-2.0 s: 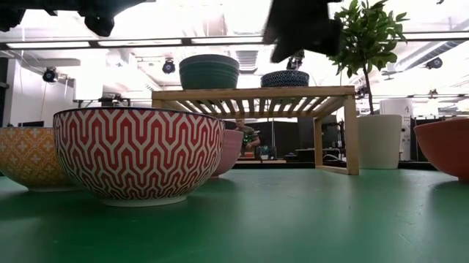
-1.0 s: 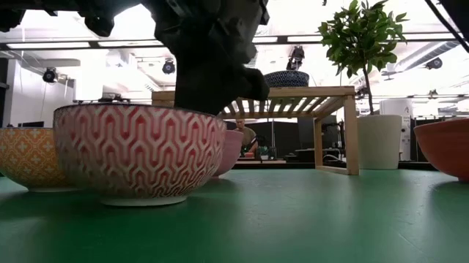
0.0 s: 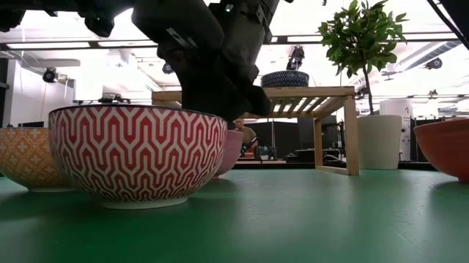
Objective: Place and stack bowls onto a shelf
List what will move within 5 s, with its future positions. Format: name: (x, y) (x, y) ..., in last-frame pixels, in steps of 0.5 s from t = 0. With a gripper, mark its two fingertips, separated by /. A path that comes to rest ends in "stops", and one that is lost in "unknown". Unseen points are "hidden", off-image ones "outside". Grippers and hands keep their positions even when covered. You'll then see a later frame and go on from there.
red and white patterned bowl: (138, 154) (152, 45) (239, 0) (279, 36) (287, 61) (286, 68) (285, 72) stops
robot's right gripper: (186, 144)/(191, 146) (192, 76)/(192, 77) (253, 15)/(253, 16) (300, 48)/(300, 48) (302, 69)/(303, 70) (299, 77)/(300, 77) stops

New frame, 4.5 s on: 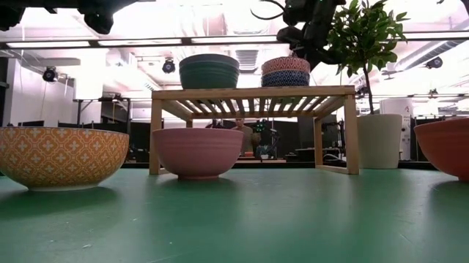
robot's left gripper: outside outside outside outside outside outside outside outside outside (176, 26)/(176, 21) (204, 93)/(205, 92)
robot's right gripper: (301, 79)/(301, 79) (301, 79)/(302, 80) (299, 77)/(304, 79) (297, 57)/(303, 60) (317, 56)/(317, 56) (309, 62)/(309, 62) (308, 63)/(308, 64) (301, 38)/(301, 38) outside outside outside

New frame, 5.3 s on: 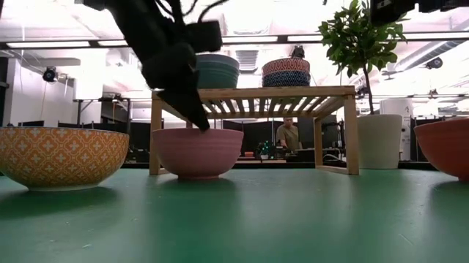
pink bowl: (198, 153) (206, 115) (213, 70) (208, 18) (207, 49) (209, 55) (209, 56) (209, 56) (209, 56) (209, 63) (209, 64)
robot's left gripper: (200, 124)/(200, 126) (197, 147)/(196, 149) (194, 24)/(194, 24) (205, 2)/(205, 2) (209, 44)/(209, 44) (214, 43)/(214, 43) (213, 39)/(212, 37) outside (225, 23)/(225, 23) (221, 45)/(221, 45) (220, 38)/(220, 38)

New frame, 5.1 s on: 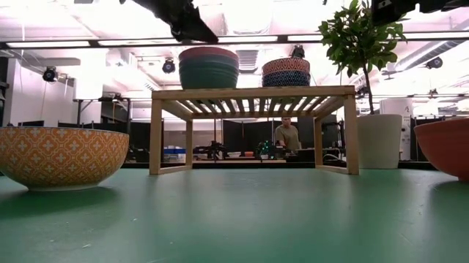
orange patterned bowl: (59, 158) (59, 158) (59, 158) (59, 158) (59, 158) (59, 158) (59, 158) (59, 158) (59, 158) (59, 158) (72, 138)
robot's left gripper: (216, 40)/(216, 40) outside (154, 6)/(154, 6) (144, 44)/(144, 44) (142, 49)/(142, 49) (145, 49)/(145, 49) (144, 48)/(144, 47) (135, 57)/(125, 43) (59, 121)/(37, 111) (63, 134)/(44, 124) (31, 142)/(29, 141)
robot's right gripper: outside outside (334, 4)/(333, 4) (315, 25)/(315, 25) (319, 44)/(319, 44) (374, 71)/(375, 72) (352, 79)/(354, 85) (354, 59)/(346, 70) (343, 26)/(335, 38) outside (364, 5)/(357, 11)

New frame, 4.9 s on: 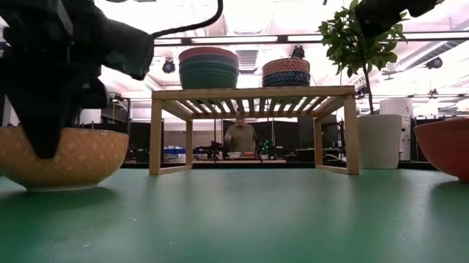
orange patterned bowl: (58, 158) (128, 57) (223, 9) (268, 0) (276, 11) (279, 28) (277, 45) (259, 62) (241, 79) (224, 101) (213, 140)
robot's left gripper: (35, 154)/(30, 152) (92, 15)/(92, 15) outside outside (272, 4)/(272, 4) (274, 29)/(274, 29) (276, 44)/(276, 44) (264, 32)/(264, 32) (217, 5)/(216, 5) (190, 98)/(190, 98) (175, 133)/(173, 133)
robot's right gripper: (364, 6)/(357, 11) (364, 6)/(357, 12) (371, 5)/(363, 11) (392, 1)/(383, 7) outside/(387, 5) (395, 2)/(386, 8) (396, 10)/(388, 17) outside outside (340, 14)/(333, 20) (298, 38)/(281, 49)

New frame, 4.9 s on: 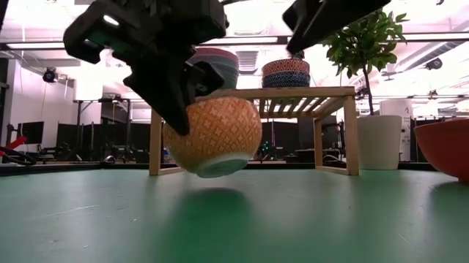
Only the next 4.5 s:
orange patterned bowl: (213, 137) (215, 155) (215, 159) (221, 154) (232, 125) (265, 19) (289, 5) (281, 21) (285, 36) (285, 51)
robot's left gripper: (179, 128)/(177, 128) (176, 142)/(169, 142) (169, 128)/(155, 126) (152, 78)/(145, 76) (160, 45)/(159, 44) outside outside (158, 22)/(159, 22) stops
robot's right gripper: (306, 36)/(291, 47) (282, 77)/(266, 83) (246, 101)/(234, 103) (236, 151)/(229, 148) (235, 132)/(235, 132) outside outside (275, 19)/(275, 19) (279, 31)/(279, 31) (281, 45)/(281, 45)

